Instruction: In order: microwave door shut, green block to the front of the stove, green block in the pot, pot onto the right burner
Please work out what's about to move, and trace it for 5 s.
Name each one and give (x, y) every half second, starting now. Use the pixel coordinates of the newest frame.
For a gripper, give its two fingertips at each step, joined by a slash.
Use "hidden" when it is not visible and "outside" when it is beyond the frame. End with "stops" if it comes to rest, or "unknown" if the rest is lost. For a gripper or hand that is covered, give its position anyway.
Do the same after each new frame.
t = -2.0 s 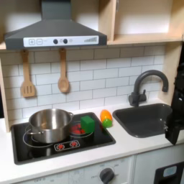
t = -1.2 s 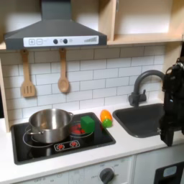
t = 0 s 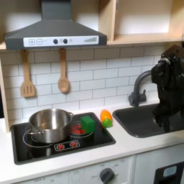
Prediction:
gripper: (167, 127)/(183, 117) (175, 123)/outside outside outside outside (183, 86)/outside (181, 81)/outside (182, 79)/outside (180, 83)/outside (182, 81)/outside outside

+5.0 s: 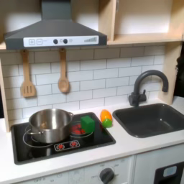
white microwave door: hidden hidden hidden hidden hidden hidden hidden (166, 20) (155, 18) (151, 18) (151, 18)
gripper: outside (183, 75)/outside (183, 78)/outside (181, 76)/outside (178, 74)/outside (164, 73)/(177, 66) (155, 71)/(168, 64) (142, 77)/(153, 71) (131, 78)/(141, 72) (129, 79)/(138, 73) (129, 79)/(138, 73)

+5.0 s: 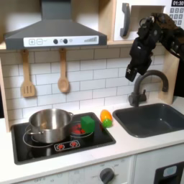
gripper: (129, 79)/(138, 73) (129, 79)/(138, 73) (128, 85)/(137, 79) (128, 92)/(137, 87) (124, 97)/(133, 92) (115, 104)/(123, 99) (112, 106)/(120, 101) (112, 106)/(120, 101) (105, 110)/(113, 104) (100, 115)/(108, 110) (96, 117)/(105, 111)

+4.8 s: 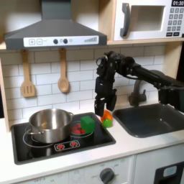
gripper: (98, 116)/(107, 110) (94, 118)/(104, 112) (95, 121)/(108, 116) (98, 121)/(110, 115) (108, 115)/(120, 111) (110, 114)/(122, 110) (105, 114)/(116, 110) (101, 116)/(112, 111) (100, 117)/(111, 113) (102, 119)/(113, 115) (102, 121)/(113, 118)

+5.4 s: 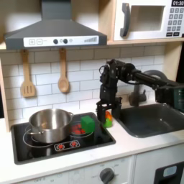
green block: (88, 124) (88, 124) (88, 124) (88, 124) (87, 124) (82, 129) (74, 135) stops
orange toy carrot: (106, 118) (106, 118) (105, 118) (103, 116) (101, 115) (101, 113) stops
steel pot: (50, 126) (50, 126) (50, 126) (50, 126) (50, 126) (49, 126) (46, 126) stops
gripper: (101, 121)/(112, 117) (100, 121)/(110, 117) (99, 123)/(109, 119) (97, 123)/(107, 120) (94, 124)/(103, 120) (83, 122)/(92, 115) (86, 117)/(96, 109) (85, 114)/(94, 107) (84, 113)/(91, 107) (78, 114)/(83, 107) (73, 112)/(78, 105)

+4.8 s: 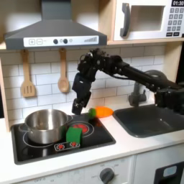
gripper: (75, 113)/(79, 106) (73, 108)/(77, 102) (76, 114)/(80, 108) (87, 115)/(94, 108) (96, 121)/(106, 113) (106, 126)/(116, 119) (115, 140)/(125, 133) (115, 142)/(126, 135) stops

